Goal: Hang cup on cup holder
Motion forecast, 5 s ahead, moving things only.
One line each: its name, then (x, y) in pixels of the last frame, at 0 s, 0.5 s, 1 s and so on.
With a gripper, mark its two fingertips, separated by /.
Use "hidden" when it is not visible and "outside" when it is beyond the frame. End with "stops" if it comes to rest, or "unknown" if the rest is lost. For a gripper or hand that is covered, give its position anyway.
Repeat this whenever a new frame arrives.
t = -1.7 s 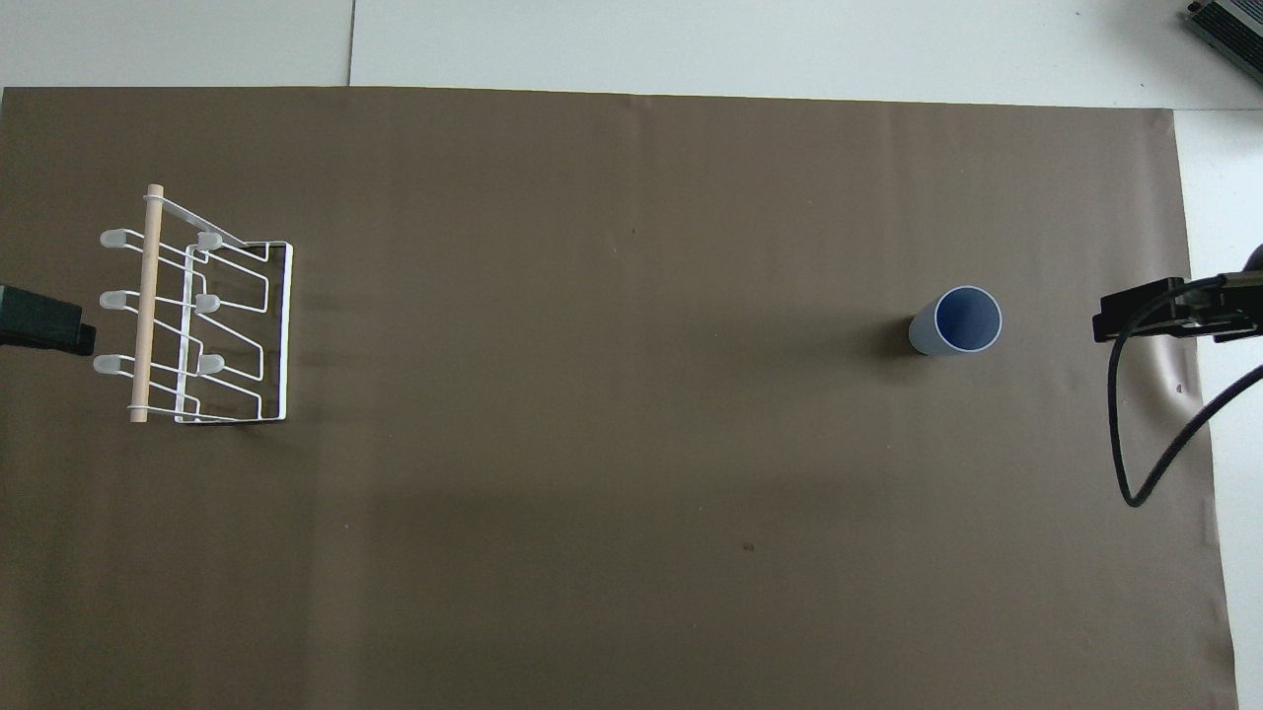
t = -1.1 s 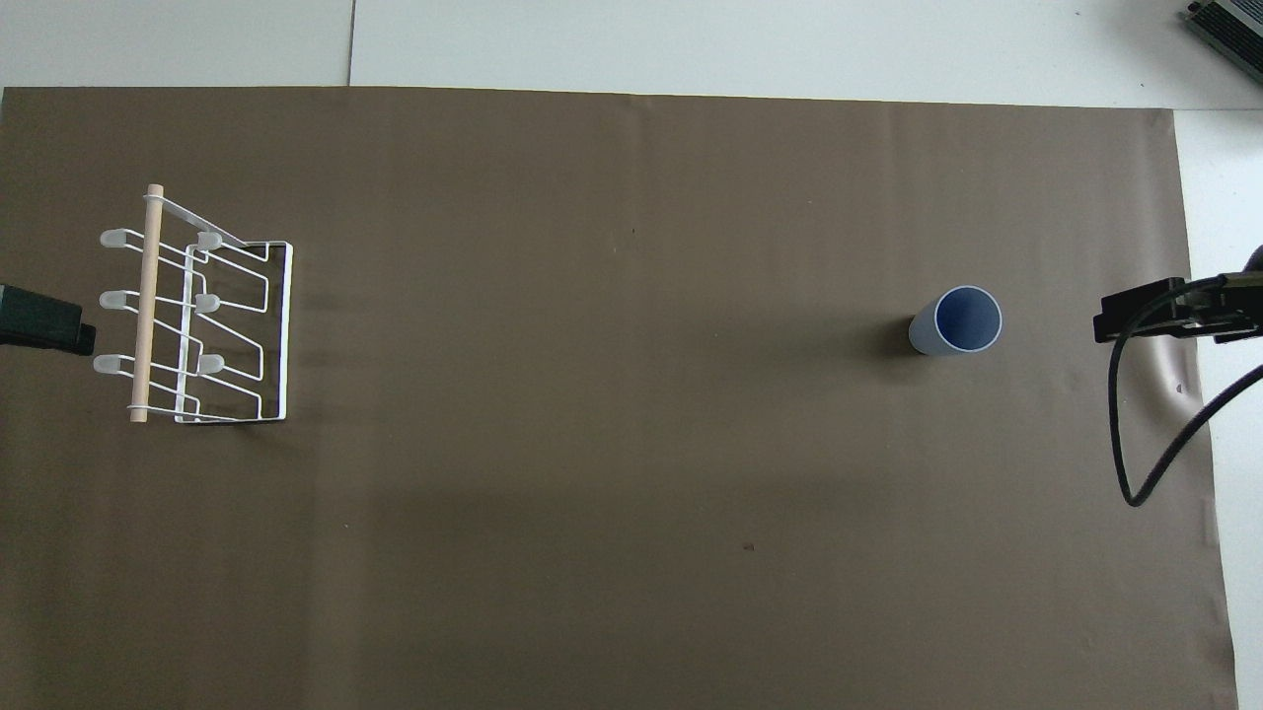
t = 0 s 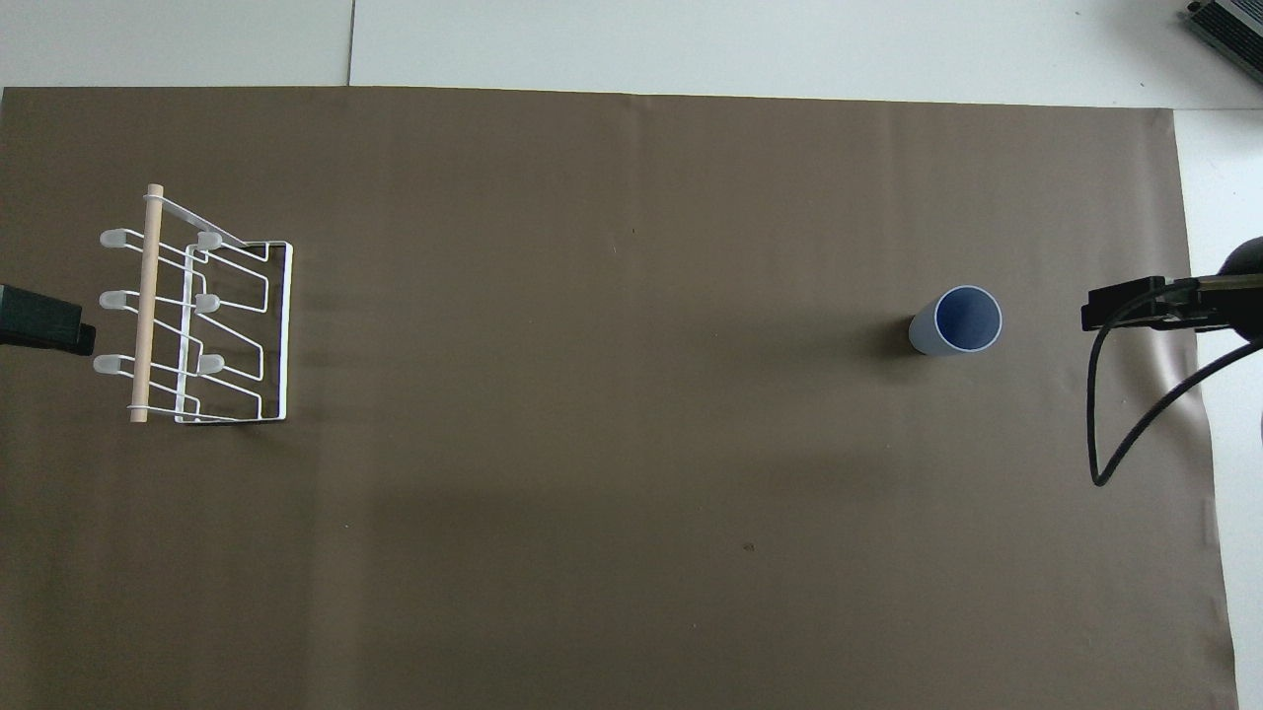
light blue cup: (955, 321) (955, 321) (955, 321) (955, 321) (955, 321) (954, 321) (945, 316) (916, 291) (880, 266) (848, 250) (800, 220)
robot's right gripper: (1197, 321)/(1092, 319) (1108, 308)/(1018, 309) (1063, 300)/(987, 304) (1037, 306)/(964, 311) (1030, 307)/(959, 312) (997, 313)/(967, 314) (978, 314)/(975, 314) (955, 277)/(952, 277) (909, 259)/(907, 258) (866, 244)/(865, 243) (826, 243)/(827, 241)

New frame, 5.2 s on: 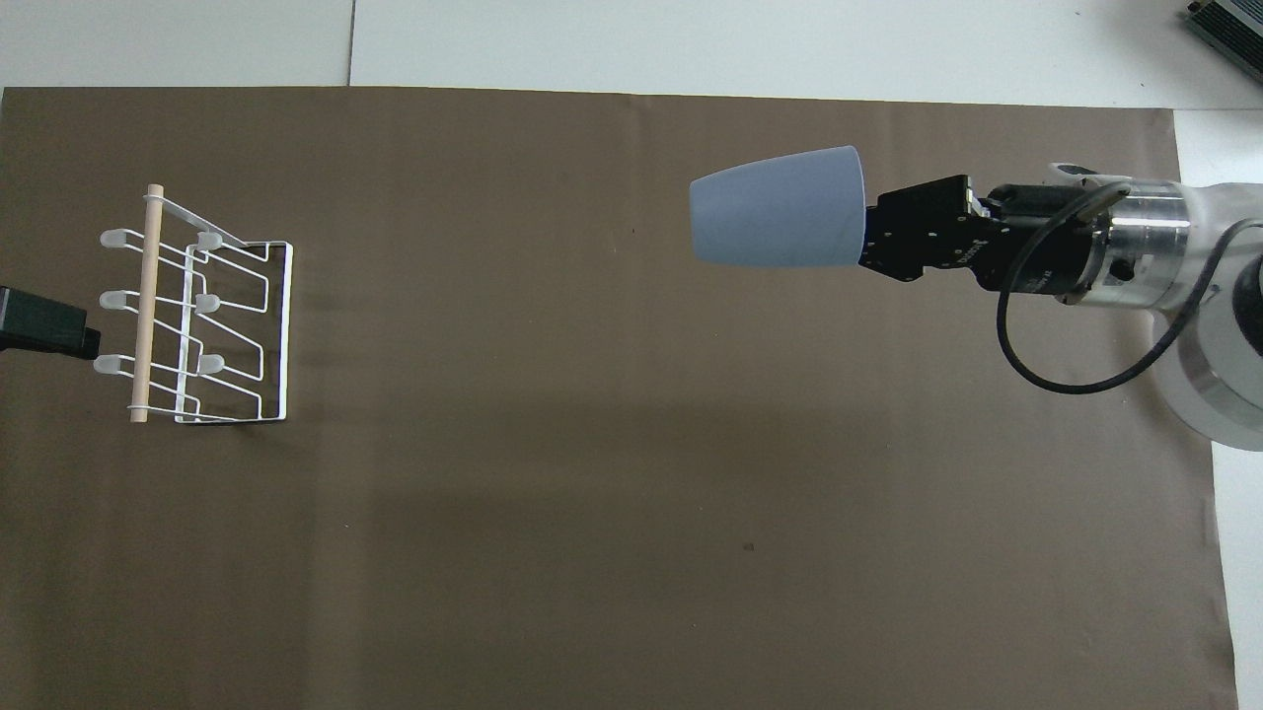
light blue cup: (782, 209) (694, 195) (620, 200) (588, 218) stops
robot's left gripper: (79, 341)/outside (207, 324)/(100, 356) (349, 258)/(283, 360) (401, 190)/(394, 322) (440, 156)/(474, 277) (518, 169)/(551, 278) (551, 167)/(584, 278) (561, 163)/(595, 276) (571, 163)/(606, 275) (570, 169)/(600, 267) (568, 169)/(597, 268)
robot's right gripper: (801, 229)/(802, 227) (678, 213)/(679, 210) (650, 229)/(650, 226) (633, 238)/(633, 236) stops

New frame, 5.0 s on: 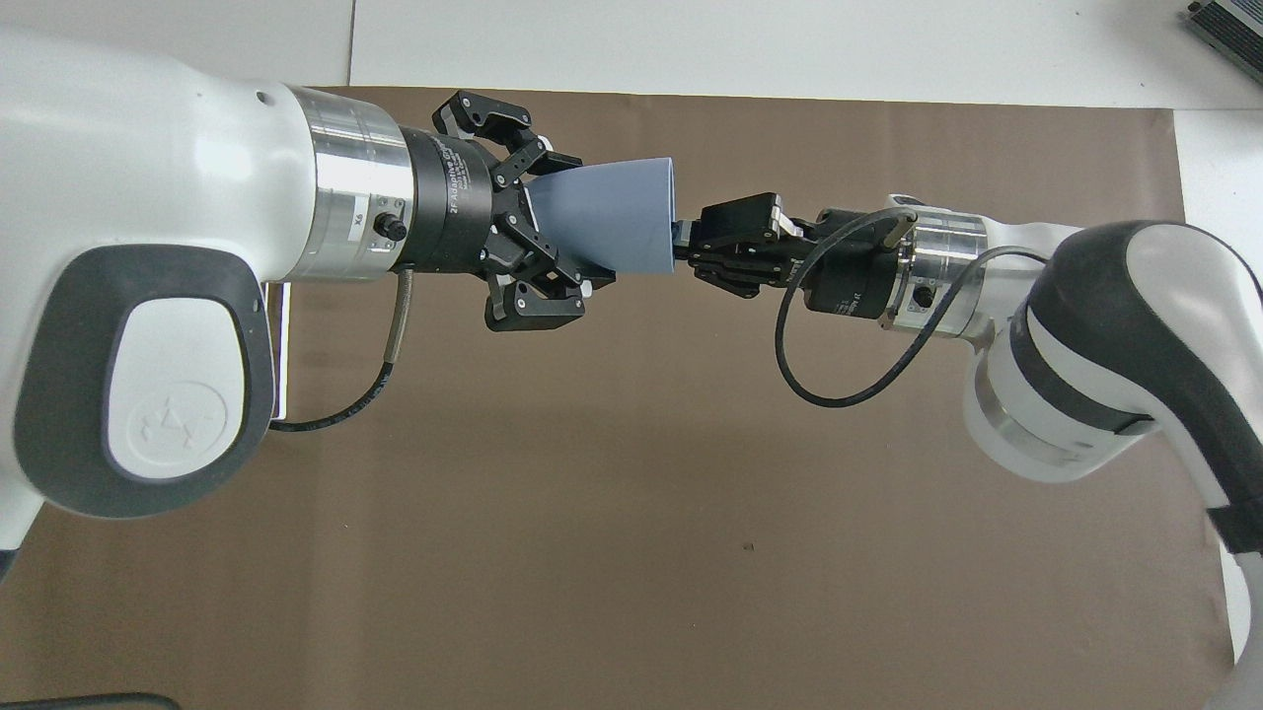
light blue cup: (596, 217) (596, 219) (571, 226) (512, 251) (376, 265) (237, 245) (175, 235) (175, 233) (187, 232) (190, 230) (200, 234)
robot's left gripper: (568, 169)/(597, 268) (566, 178)/(592, 268) (540, 183)/(562, 272) (480, 206)/(486, 291) (348, 218)/(340, 297) (179, 187)/(162, 264) (136, 180)/(100, 248) (153, 178)/(113, 240) (179, 191)/(138, 249) (198, 199)/(158, 254) (201, 200)/(161, 254)
robot's right gripper: (639, 237)/(639, 234) (647, 246)/(646, 216) (688, 265)/(676, 236) (775, 300)/(731, 290) (877, 286)/(814, 298) (999, 272)/(927, 289) (1082, 258)/(996, 271) (1210, 279)/(1111, 273) outside/(1190, 305) outside/(1190, 316) outside/(1175, 325)

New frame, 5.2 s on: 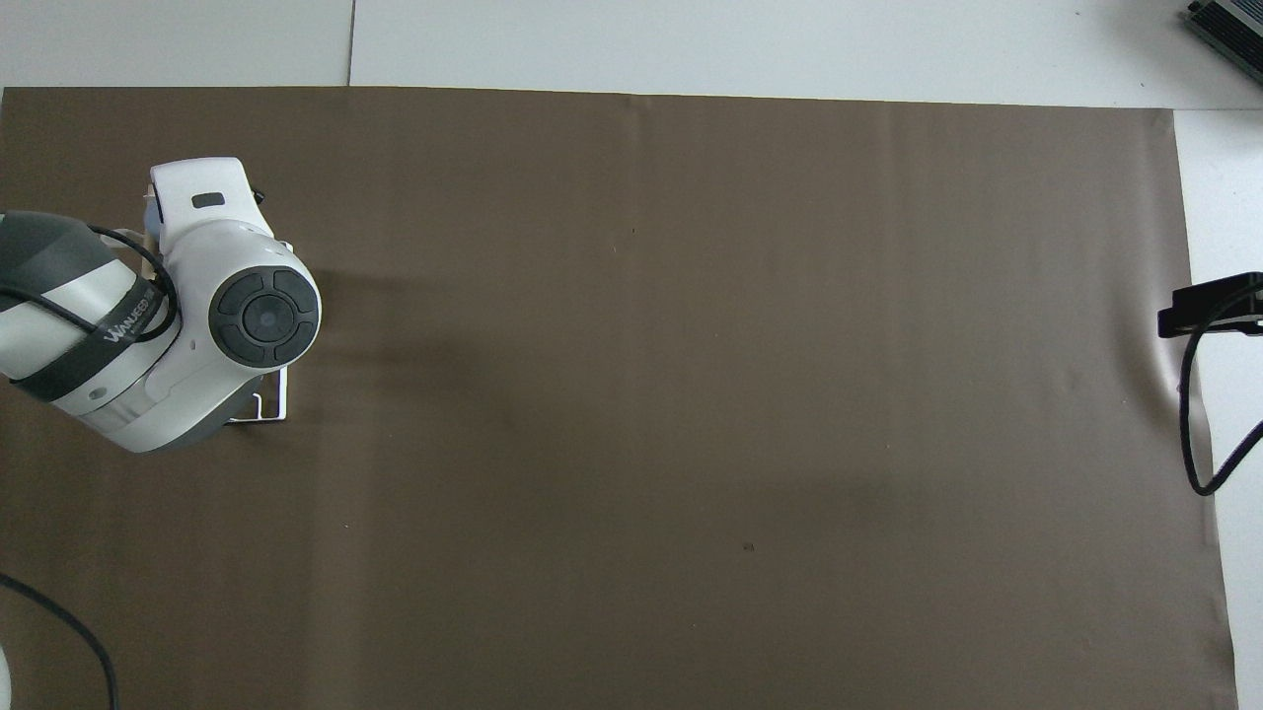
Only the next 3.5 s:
light blue cup: (207, 239) hidden (247, 258) stops
robot's left gripper: (209, 195)/(161, 259) (207, 189)/(155, 254) (214, 201)/(153, 268) (230, 246)/(139, 291) (202, 273)/(95, 292) (145, 304)/(32, 307) (104, 343)/outside (102, 346)/outside

